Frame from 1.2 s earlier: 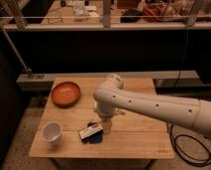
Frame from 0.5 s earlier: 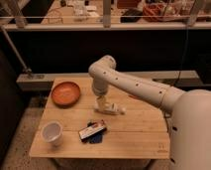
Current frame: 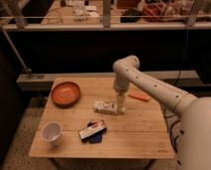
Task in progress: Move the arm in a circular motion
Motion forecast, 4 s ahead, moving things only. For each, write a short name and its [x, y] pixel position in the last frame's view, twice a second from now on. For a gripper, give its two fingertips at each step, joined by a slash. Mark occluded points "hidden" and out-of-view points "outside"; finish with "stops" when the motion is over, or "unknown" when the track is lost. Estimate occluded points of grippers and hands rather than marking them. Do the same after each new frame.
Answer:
robot's right gripper: [120, 107]/[115, 90] [139, 113]/[135, 95] [144, 126]/[138, 105] [126, 134]/[119, 112] [105, 134]/[96, 113] [91, 121]/[82, 103] [97, 114]/[92, 96] [116, 115]/[113, 97] [124, 112]/[121, 94]

